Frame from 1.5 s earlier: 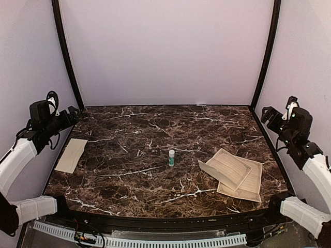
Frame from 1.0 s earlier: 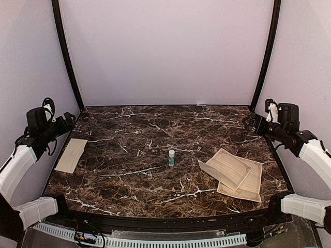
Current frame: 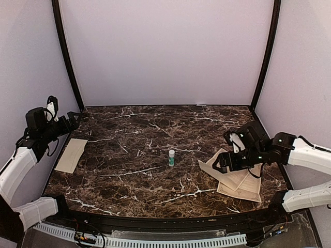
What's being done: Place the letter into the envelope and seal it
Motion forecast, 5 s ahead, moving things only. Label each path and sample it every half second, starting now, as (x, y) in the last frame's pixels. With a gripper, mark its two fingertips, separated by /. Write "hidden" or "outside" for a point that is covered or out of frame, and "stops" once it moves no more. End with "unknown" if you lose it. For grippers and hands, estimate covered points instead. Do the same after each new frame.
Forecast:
folded cream letter: (226, 169) (225, 168) (224, 167) (223, 161) (219, 136) (214, 115) (203, 117) (194, 120) (190, 121) (192, 122) (193, 125)
robot's left gripper: (67, 121)/(81, 115) (67, 122)/(81, 115) (69, 123)/(83, 117) (83, 125)/(94, 119) (103, 125)/(108, 115) (144, 127)/(149, 118) (171, 124)/(175, 116) (178, 126)/(181, 120) (182, 124)/(184, 118) (182, 120)/(183, 118) (182, 122)/(182, 122)
robot's right gripper: (213, 166)/(230, 164) (213, 175)/(225, 172) (215, 173)/(219, 172) (217, 151)/(217, 151) (222, 120)/(222, 120) (218, 111)/(218, 111) (205, 113)/(205, 113) (199, 116)/(199, 116) (191, 119)/(192, 119) (192, 117)/(192, 117) (193, 118)/(196, 119)

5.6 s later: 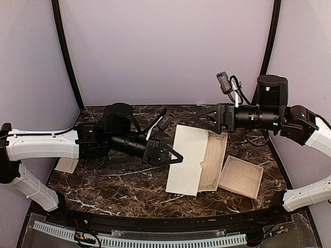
folded cream letter: (197, 161) (200, 174) (202, 175) (203, 176) (204, 176) (203, 169) (203, 165) (203, 164) (204, 163) (205, 162) (203, 165)
robot's left gripper: (181, 159)/(182, 159) (183, 173)/(183, 173) (185, 177)/(185, 177) (186, 162)/(188, 165) (188, 153)/(189, 153) (183, 167)/(183, 168) (177, 173)/(177, 174) (174, 175)/(174, 177) (171, 177)/(171, 177) (171, 165)/(175, 172) (183, 161)/(189, 168)
robot's right gripper: (192, 118)/(203, 115) (186, 141)/(189, 137) (184, 144)/(184, 144) (185, 147)/(185, 147) (187, 142)/(187, 142) (193, 128)/(193, 127) (197, 123)/(197, 123) (196, 124)/(196, 124) (196, 124)/(196, 124) (194, 127)/(194, 127) (190, 133)/(190, 133)

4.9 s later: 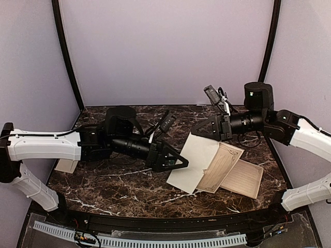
folded cream letter: (204, 164) (201, 167) (200, 171) (190, 154) (186, 145) (189, 143) (185, 142) (179, 145) (175, 147) (175, 147) (177, 145)
robot's left gripper: (181, 156)/(187, 164) (187, 164)/(188, 167) (187, 166)/(187, 166) (174, 151)/(174, 151) (167, 143)/(167, 143) (170, 140)/(170, 140) (169, 137)/(169, 137) (172, 142)/(172, 142) stops
robot's right gripper: (191, 132)/(191, 132) (188, 135)/(188, 135) (188, 134)/(190, 133) (210, 106)/(217, 109) (216, 124)/(224, 130) (208, 139)/(211, 141) (205, 142)/(204, 141) (195, 145)/(194, 144) (189, 142)/(188, 142) (184, 141)/(184, 140) (184, 139)/(184, 139)

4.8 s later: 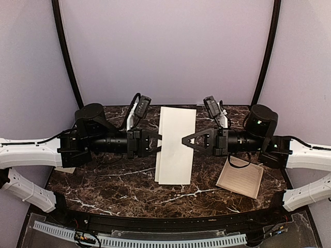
folded cream letter: (176, 146) (181, 143) (181, 143) (180, 143) (180, 145) (181, 146) (181, 147) (180, 151) (180, 153) (179, 152) (176, 144)
robot's left gripper: (172, 142)/(172, 143) (164, 136)/(164, 139) (174, 147)/(176, 149) (175, 149)/(175, 149) (176, 151)/(176, 151) (178, 152)/(178, 152) (178, 153)/(178, 153) (179, 152)/(178, 154) (182, 141)/(182, 142) (180, 135)/(180, 135) (173, 124)/(173, 124)
robot's right gripper: (182, 141)/(182, 141) (187, 138)/(187, 138) (187, 139)/(187, 139) (192, 134)/(191, 133) (196, 123)/(196, 123) (196, 121)/(196, 122) (198, 116)/(198, 117) (196, 117)/(195, 117) (193, 123)/(193, 123) (191, 134)/(191, 134) (189, 143)/(189, 143)

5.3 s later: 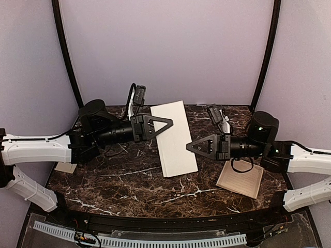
folded cream letter: (174, 139) (167, 129) (161, 130) (162, 149) (163, 158) (169, 154) (192, 143) (198, 145) (197, 146) (196, 146) (194, 146)
robot's left gripper: (171, 122)/(171, 122) (164, 112)/(164, 112) (156, 106)/(156, 106) (164, 140)/(164, 140) (165, 145)/(165, 145) (165, 141)/(166, 142) (142, 146)/(152, 145) (95, 139)/(111, 138) (78, 140)/(92, 141) (78, 146)/(86, 148) (82, 151)/(83, 151)
robot's right gripper: (187, 148)/(187, 148) (187, 158)/(187, 158) (192, 163)/(192, 163) (190, 148)/(190, 146) (174, 160)/(175, 158) (173, 155)/(173, 155) (197, 142)/(197, 142) (204, 144)/(204, 144) (202, 145)/(202, 145) (201, 145)/(201, 145) (198, 145)/(199, 146)

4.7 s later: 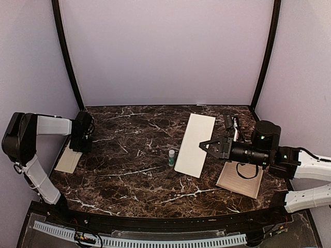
folded cream letter: (195, 146) (194, 146) (195, 146) (196, 145) (197, 146) (193, 148) (181, 148) (155, 155) (143, 161) (146, 165) (147, 169)
cream envelope: (71, 156) (72, 156) (94, 160) (118, 173) (128, 177) (134, 179) stops
robot's left gripper: (80, 150)/(85, 151) (83, 152)/(83, 152) (101, 150)/(101, 150) (124, 163)/(125, 162) (140, 165)/(142, 162) (138, 159)/(148, 149) (125, 150)/(135, 144) (110, 170)/(121, 166) (110, 179)/(118, 174) (113, 182)/(120, 177) (116, 184)/(121, 180)
robot's right gripper: (200, 145)/(200, 145) (198, 146)/(199, 146) (200, 145)/(200, 145) (201, 144)/(202, 144) (200, 146)/(200, 146) (203, 147)/(203, 147) (193, 145)/(193, 145) (156, 158)/(156, 158) (143, 160)/(144, 160) (148, 163)/(149, 163) (151, 170)/(151, 170)

